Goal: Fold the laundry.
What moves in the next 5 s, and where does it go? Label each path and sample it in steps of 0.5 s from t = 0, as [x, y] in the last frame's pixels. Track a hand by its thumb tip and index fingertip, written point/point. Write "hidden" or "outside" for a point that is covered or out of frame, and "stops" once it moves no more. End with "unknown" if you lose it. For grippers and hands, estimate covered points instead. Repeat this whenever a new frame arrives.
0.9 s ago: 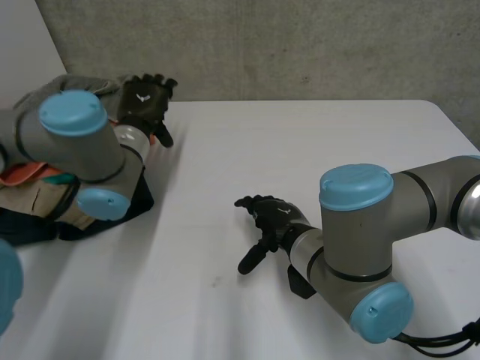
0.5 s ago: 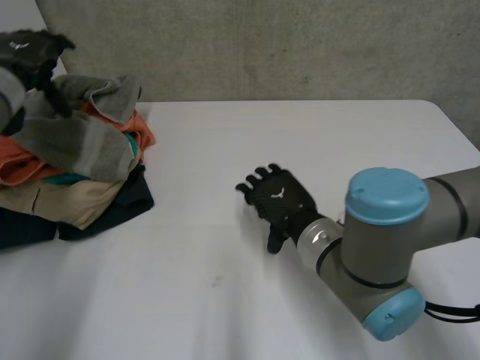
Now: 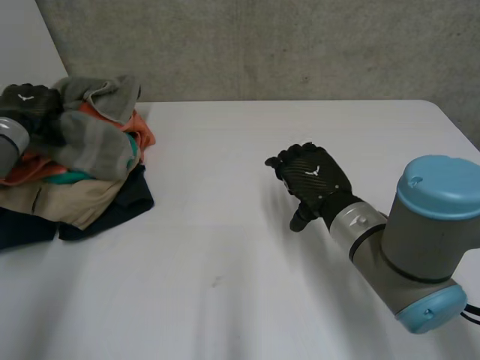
grey towel: [83, 127] [81, 43] [190, 169] [234, 219] [247, 213] [268, 204] [275, 194] [252, 184] [243, 181] [272, 186] [301, 191]
left robot hand: [59, 142]/[59, 107] outside [224, 193]/[245, 121] [167, 193]/[197, 136] [138, 192]/[166, 154] [152, 190]/[168, 167] [163, 176]/[172, 160] [162, 134]/[178, 110] [152, 105]/[173, 75] [142, 121]/[155, 98] [131, 137]/[137, 121]
right robot hand: [295, 227]/[266, 163] [337, 164]/[323, 88] [346, 184]/[329, 115] [324, 241]/[300, 173] [317, 237]/[291, 171] [333, 174]/[311, 116] [350, 175]/[327, 115] [350, 229]/[332, 167] [349, 209]/[342, 163] [389, 167]/[379, 136] [429, 124]/[415, 110]

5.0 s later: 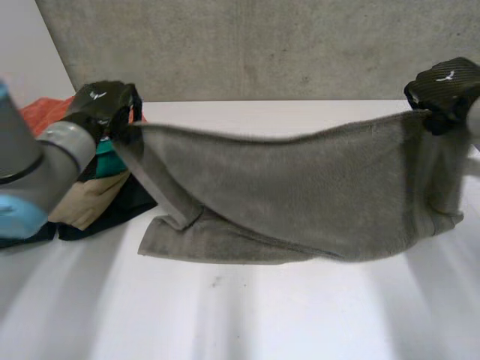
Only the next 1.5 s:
grey towel: [301, 191] [290, 178] [278, 164] [271, 156]
left robot hand: [131, 137]/[137, 121] [133, 146]/[136, 132] [135, 155]/[135, 142] [136, 160]/[135, 148]
right robot hand: [429, 124]/[415, 110] [413, 151]/[403, 132] [397, 177]/[392, 154] [388, 193]/[385, 167]

